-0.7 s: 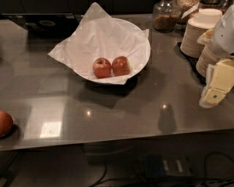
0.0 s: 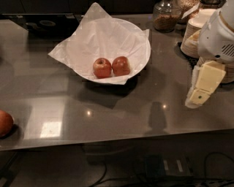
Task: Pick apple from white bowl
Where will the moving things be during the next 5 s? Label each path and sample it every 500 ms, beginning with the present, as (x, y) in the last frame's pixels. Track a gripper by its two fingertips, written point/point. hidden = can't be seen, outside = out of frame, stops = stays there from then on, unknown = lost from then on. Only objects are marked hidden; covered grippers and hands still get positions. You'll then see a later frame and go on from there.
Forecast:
robot gripper: (190, 105)/(186, 43) (159, 98)/(157, 38) (134, 86)/(131, 24) (133, 86)/(132, 26) (132, 85)/(135, 29) (130, 80)/(136, 35) (127, 75)/(132, 37) (125, 72)/(130, 37) (123, 70)/(127, 40) (121, 69)/(123, 43) (120, 69)/(122, 46)

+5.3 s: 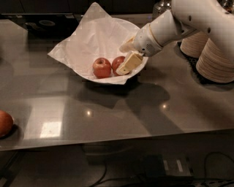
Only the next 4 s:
red apple: (121, 66) (121, 66) (121, 66) (123, 66) (123, 66) (123, 64) (122, 62) (119, 55) (119, 51)
red apple with visible stem: (102, 68) (102, 68) (102, 68) (105, 71) stops
robot gripper: (118, 73)/(120, 49) (117, 75)/(119, 52) (117, 76)/(119, 54) (117, 76)/(120, 57) (117, 76)/(119, 57) (117, 74)/(119, 56) (117, 73)/(119, 54) (113, 65)/(115, 45) (114, 61)/(115, 39)

